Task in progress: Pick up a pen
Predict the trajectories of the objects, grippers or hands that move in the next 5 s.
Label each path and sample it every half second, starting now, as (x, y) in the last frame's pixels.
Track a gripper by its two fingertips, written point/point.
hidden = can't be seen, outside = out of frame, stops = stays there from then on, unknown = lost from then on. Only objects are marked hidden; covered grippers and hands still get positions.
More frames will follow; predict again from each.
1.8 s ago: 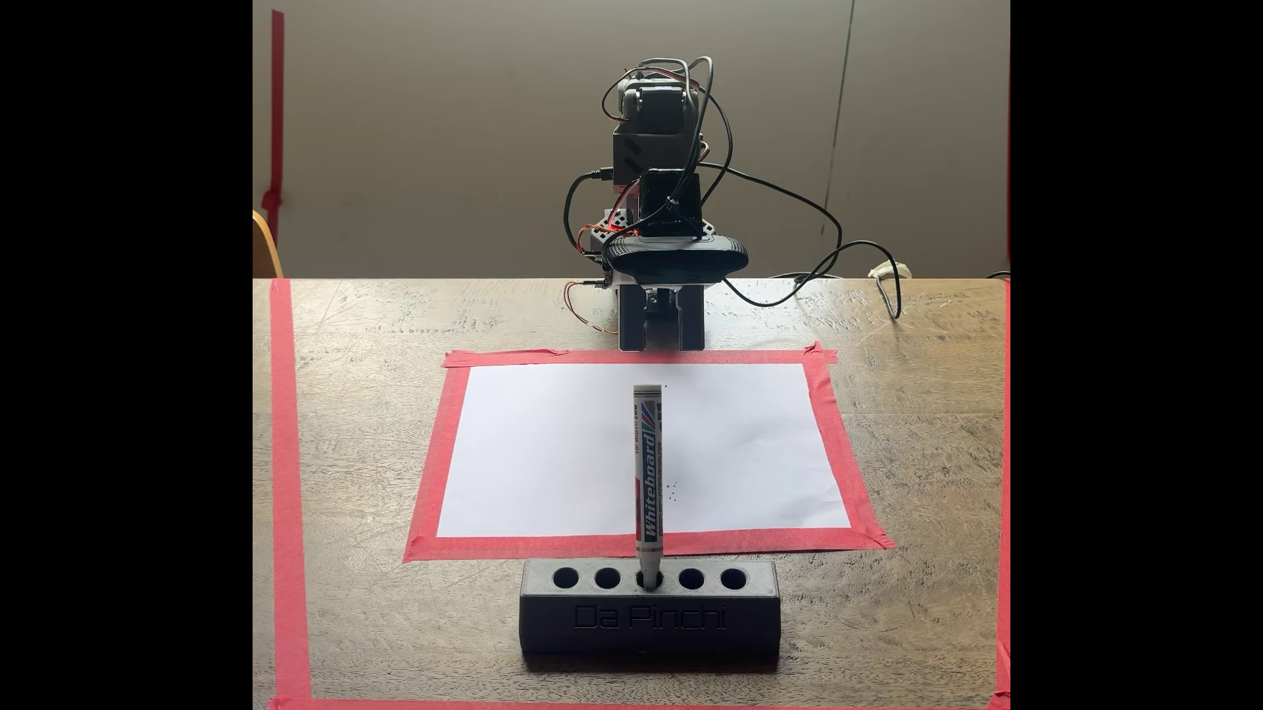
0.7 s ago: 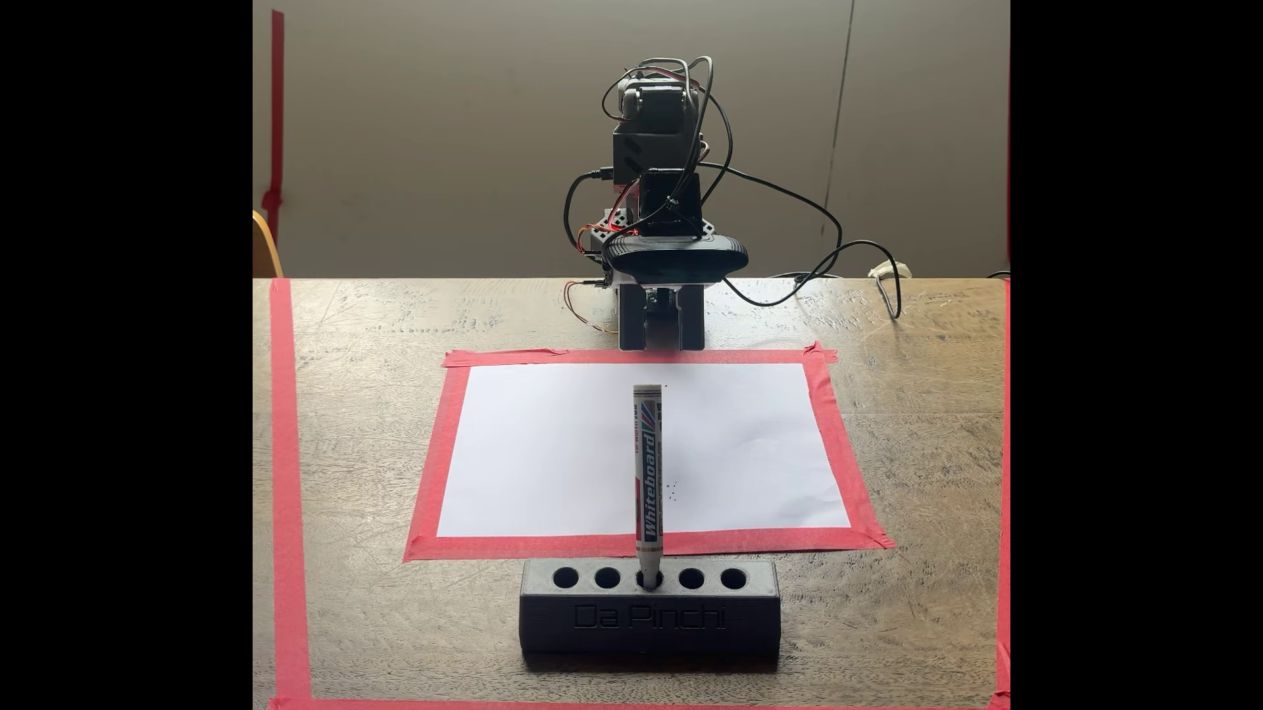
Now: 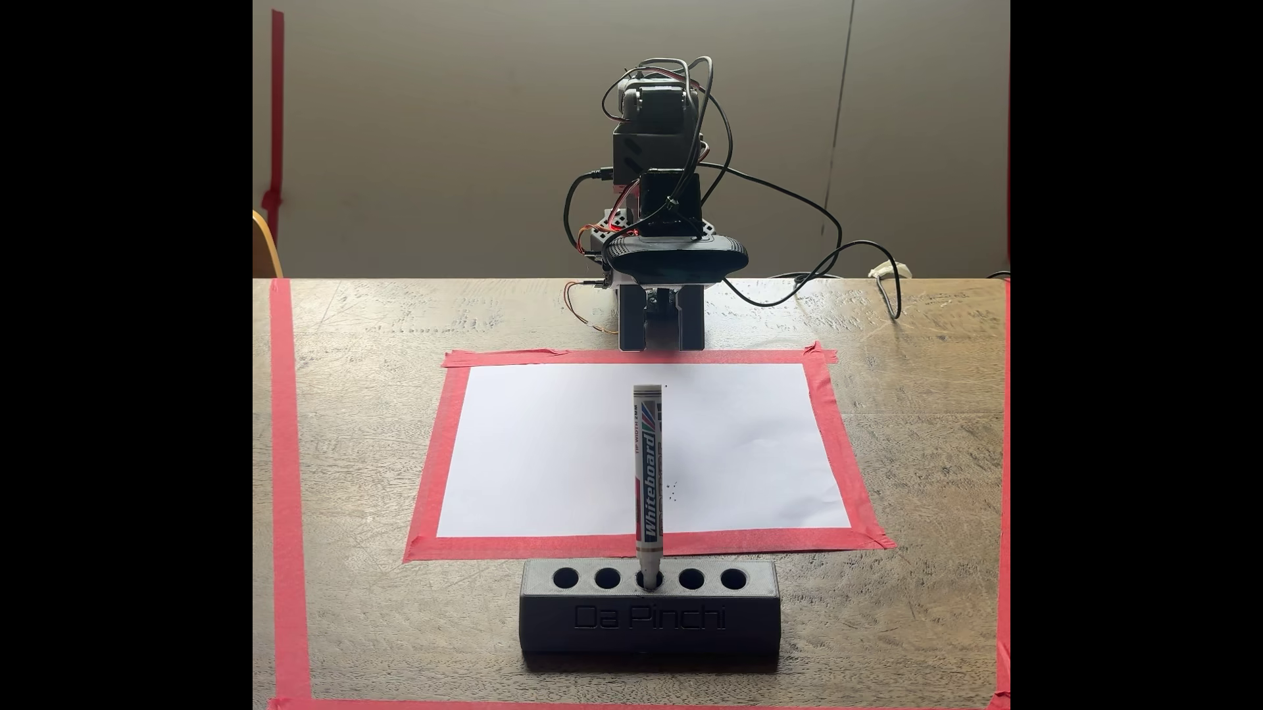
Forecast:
robot gripper: (634, 349)/(693, 349) (632, 336)/(693, 336) (624, 309)/(688, 311) (615, 288)/(686, 291) (621, 316)/(695, 319) (626, 366)/(700, 369) (618, 390)/(693, 392) (612, 397)/(686, 400) (613, 404)/(685, 407) stops

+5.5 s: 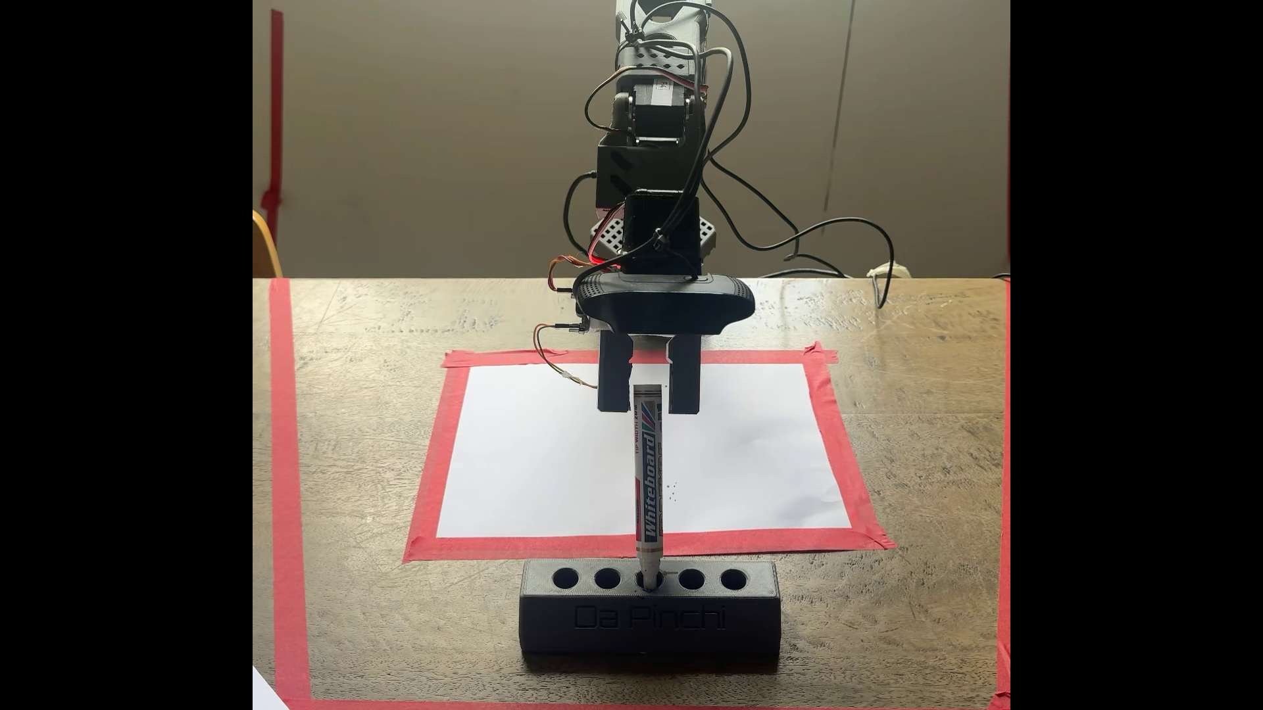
whiteboard marker pen: (649, 495) (650, 495) (651, 495) (651, 495) (651, 495) (639, 461) (632, 413) (639, 354) (645, 296) (649, 338) (650, 362)
robot gripper: (616, 410)/(683, 412) (621, 410)/(680, 411) (627, 410)/(677, 410) (628, 410)/(677, 410) (628, 410)/(677, 410) (616, 382)/(666, 384) (611, 340)/(659, 343) (618, 287)/(664, 290) (626, 235)/(669, 237) (629, 279)/(673, 280) (630, 304)/(674, 304)

